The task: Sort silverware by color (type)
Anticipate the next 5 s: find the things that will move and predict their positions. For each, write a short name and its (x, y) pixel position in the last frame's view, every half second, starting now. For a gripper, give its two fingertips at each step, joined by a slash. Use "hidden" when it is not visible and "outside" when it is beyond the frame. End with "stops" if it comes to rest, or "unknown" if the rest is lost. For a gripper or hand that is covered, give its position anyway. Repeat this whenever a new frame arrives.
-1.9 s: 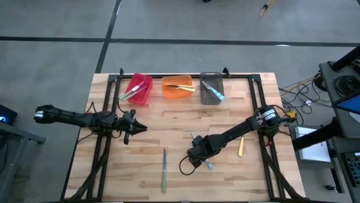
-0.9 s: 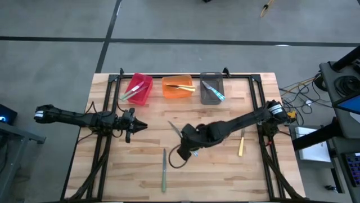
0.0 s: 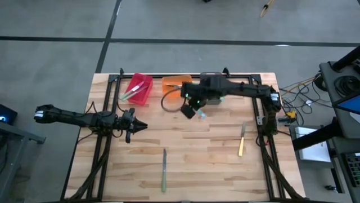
knife with blue patterned handle: (190, 101) (209, 88) (222, 83) (224, 85) (222, 86) (219, 86) (217, 87) (215, 88) stops
robot's left gripper: (148, 126)/(148, 127) (148, 124)/(148, 126) (148, 122)/(148, 124) (148, 120)/(148, 121) (147, 116)/(147, 117) (147, 114)/(147, 115) (147, 114)/(147, 115) (147, 114)/(147, 115) (147, 114)/(147, 115) (147, 117)/(148, 118) (149, 125)/(149, 125)
robot's right gripper: (192, 105)/(192, 105) (211, 93)/(211, 93) (223, 87)/(223, 87) (227, 90)/(227, 90) (224, 91)/(225, 91) (219, 89)/(219, 89) (217, 94)/(217, 94) (215, 94)/(216, 93) (215, 91)/(217, 89) (201, 86)/(202, 85) (193, 103)/(194, 101)

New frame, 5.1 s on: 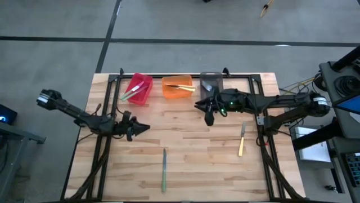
knife with green handle: (164, 170) (164, 170) (164, 170) (164, 170) (164, 170) (164, 170) (165, 170) (165, 170) (164, 170) (160, 170) (159, 159)
robot's left gripper: (150, 127)/(150, 127) (156, 143)/(156, 144) (147, 165)/(148, 166) (150, 172)/(151, 173) (159, 182)/(160, 183) (160, 179)/(165, 182) (163, 176)/(169, 180) (164, 173)/(169, 177) (161, 172)/(162, 173) (158, 172)/(159, 173) (161, 164)/(162, 165)
robot's right gripper: (194, 105)/(195, 104) (196, 110)/(196, 108) (196, 112)/(197, 110) (196, 119)/(197, 117) (201, 133)/(201, 131) (202, 136)/(203, 134) (204, 138)/(204, 136) (204, 137)/(205, 136) (204, 139)/(204, 138) (202, 143)/(202, 141) (200, 143)/(200, 141)

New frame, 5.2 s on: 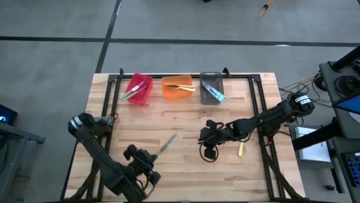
knife with green handle: (158, 155) (151, 134) (153, 129) (153, 129) (153, 130) (153, 130) (153, 130) (153, 130) stops
robot's left gripper: (157, 155)/(157, 155) (148, 139)/(148, 139) (150, 146)/(150, 146) (151, 138)/(151, 138) (148, 133)/(148, 133) (148, 130)/(148, 132) (148, 128)/(149, 134) (150, 126)/(151, 132) (148, 127)/(150, 133) (148, 130)/(149, 131) (151, 131)/(151, 131)
robot's right gripper: (198, 144)/(198, 142) (193, 144)/(193, 142) (190, 144)/(190, 142) (184, 125)/(184, 123) (180, 127)/(181, 126) (173, 120)/(173, 119) (169, 122)/(169, 120) (172, 125)/(172, 124) (172, 125)/(172, 123) (172, 125)/(172, 123) (175, 127)/(175, 125)

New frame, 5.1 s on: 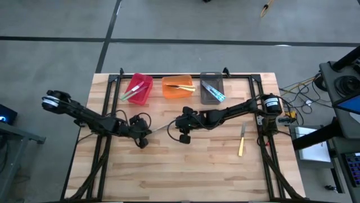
robot's right gripper: (175, 127)/(176, 125) (174, 127)/(174, 125) (169, 128)/(169, 127) (165, 128)/(165, 126) (166, 129)/(166, 128) (165, 130)/(165, 129) (165, 131)/(165, 129) (165, 131)/(165, 129) (171, 128)/(171, 126) (176, 126)/(176, 124) (165, 128)/(165, 127)

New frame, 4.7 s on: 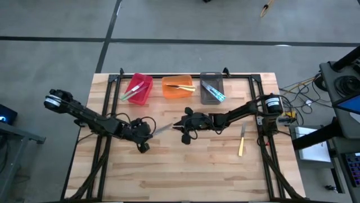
robot's left gripper: (152, 137)/(152, 137) (151, 137)/(151, 137) (150, 131)/(150, 131) (151, 131)/(153, 135) (152, 131)/(154, 136) (153, 133)/(153, 133) (151, 132)/(151, 132) (149, 130)/(149, 130) stops
robot's right gripper: (173, 127)/(173, 125) (163, 128)/(163, 126) (165, 128)/(166, 126) (167, 128)/(168, 127) (167, 128)/(168, 127) (167, 128)/(167, 126) (169, 125)/(169, 123) (175, 122)/(175, 121) stops

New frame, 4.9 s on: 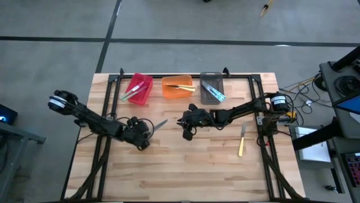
robot's right gripper: (176, 123)/(177, 121) (177, 123)/(177, 121) (178, 124)/(179, 122) (178, 124)/(179, 122) (178, 124)/(178, 122) (178, 124)/(178, 122) (178, 124)/(179, 122) (178, 124)/(179, 122) (173, 123)/(173, 121) (162, 124)/(163, 123) (163, 126)/(163, 124)

